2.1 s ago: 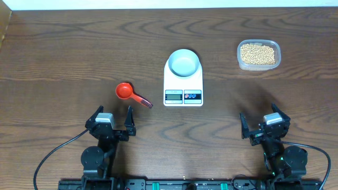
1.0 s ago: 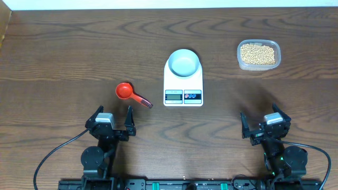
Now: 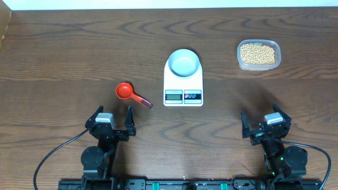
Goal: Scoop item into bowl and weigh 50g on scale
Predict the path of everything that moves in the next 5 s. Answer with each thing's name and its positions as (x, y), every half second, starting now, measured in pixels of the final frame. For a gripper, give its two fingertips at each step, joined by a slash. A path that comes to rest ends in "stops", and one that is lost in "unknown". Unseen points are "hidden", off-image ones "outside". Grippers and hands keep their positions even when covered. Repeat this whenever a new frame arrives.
robot's left gripper: (103, 106)/(130, 108) (103, 105)/(130, 107) (100, 101)/(128, 104) (100, 101)/(128, 104) (99, 99)/(128, 102) (97, 86)/(126, 88) (98, 78)/(127, 79) (99, 82)/(128, 83) (99, 79)/(128, 81) (96, 87)/(120, 77) (104, 97)/(123, 82)

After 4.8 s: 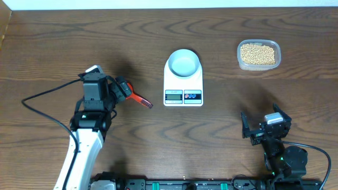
red measuring scoop: (131, 94) (131, 94) (131, 94) (131, 94) (131, 93) (130, 90) (132, 86) (137, 85) (141, 85) (138, 80) (146, 76)
robot's left gripper: (101, 91)/(123, 80) (108, 103)/(123, 86) (114, 102)/(122, 92) (115, 100)/(121, 91) (116, 99)/(120, 94) (118, 96)/(118, 96) (112, 85)/(113, 84) (126, 84)/(127, 84) (130, 84)/(130, 83) (125, 83)/(125, 82) (134, 76)/(135, 75)
robot's right gripper: (243, 112)/(272, 105) (243, 113)/(272, 105) (243, 113)/(272, 105) (243, 112)/(272, 105) (243, 112)/(272, 105) (243, 113)/(272, 105) (243, 113)/(272, 105) (243, 112)/(272, 105) (243, 112)/(272, 105) (243, 112)/(272, 105) (238, 111)/(268, 99)

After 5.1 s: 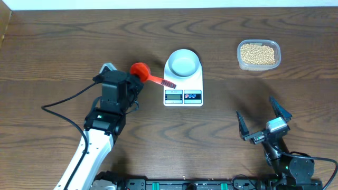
red measuring scoop: (148, 75) (165, 69) (179, 68) (183, 71) (188, 75) (190, 77) (190, 77) (191, 76) (198, 67) (213, 43) (223, 25)
robot's left gripper: (137, 76)/(137, 75) (154, 67)/(154, 66) (167, 65)/(168, 65) (177, 70)/(177, 69) (181, 72)/(181, 71) (182, 73)/(182, 72) (182, 73)/(182, 72) (181, 74)/(184, 72) (180, 76)/(186, 73) (172, 88)/(185, 82) (169, 94)/(181, 90)
robot's right gripper: (238, 111)/(268, 98) (241, 93)/(260, 86) (235, 90)/(247, 83) (200, 89)/(209, 78) (195, 88)/(198, 84) (197, 86)/(197, 85) (197, 86)/(197, 86) (197, 86)/(197, 86) (205, 76)/(205, 76) (219, 54)/(219, 54) (229, 38)/(229, 38)

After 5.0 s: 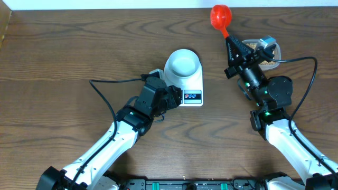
red measuring scoop: (223, 25) (227, 23) (229, 23) (229, 24) (229, 26) (229, 26) (229, 26) (234, 24) (234, 26) (225, 32) (222, 37)
robot's left gripper: (169, 94)/(181, 90) (177, 94)/(178, 94) (185, 94)/(185, 94) (188, 94)/(189, 94) (189, 93)/(189, 93) (189, 93)/(189, 94) (188, 94)/(189, 95) (188, 94)/(188, 95) (187, 86)/(188, 86) (156, 73)/(165, 77) (121, 79)/(151, 84)
robot's right gripper: (229, 38)/(229, 38) (232, 37)/(232, 37) (234, 36)/(234, 36) (233, 38)/(233, 38) (233, 38)/(233, 38) (233, 39)/(233, 39) (233, 39)/(233, 39) (237, 37)/(237, 37) (236, 37)/(236, 37) (227, 41)/(227, 41) (227, 41)/(227, 41)

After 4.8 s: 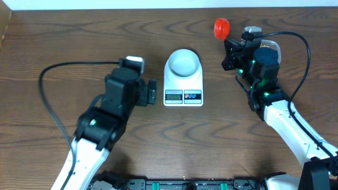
red measuring scoop: (224, 33) (219, 42) (220, 47) (224, 50) stops
robot's left gripper: (123, 76)/(152, 80) (127, 83)/(153, 96) (139, 73)/(159, 93) (139, 75)/(159, 95) (138, 74)/(158, 95) (130, 75)/(149, 96) stops
robot's right gripper: (227, 41)/(227, 41) (224, 44)/(224, 44) (226, 58)/(226, 58) (229, 57)/(229, 57) (230, 56)/(230, 56) (230, 56)/(230, 56) (230, 56)/(230, 56) (230, 54)/(230, 54) (228, 56)/(228, 56) stops

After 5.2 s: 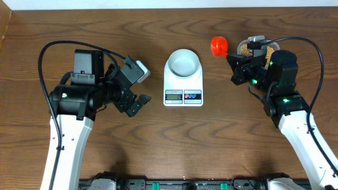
red measuring scoop: (224, 51) (224, 51) (226, 54) (235, 62) (247, 71) (256, 72) (259, 72) (267, 63) (282, 61) (285, 61) (289, 62)
robot's right gripper: (228, 56)/(228, 56) (228, 57)/(228, 57) (228, 59)/(228, 59) (238, 68)/(238, 68) (252, 78)/(252, 78) (259, 78)/(259, 78) (261, 77)/(261, 77) (267, 67)/(267, 67) (281, 65)/(281, 65) (284, 66)/(284, 66) (291, 65)/(291, 65)

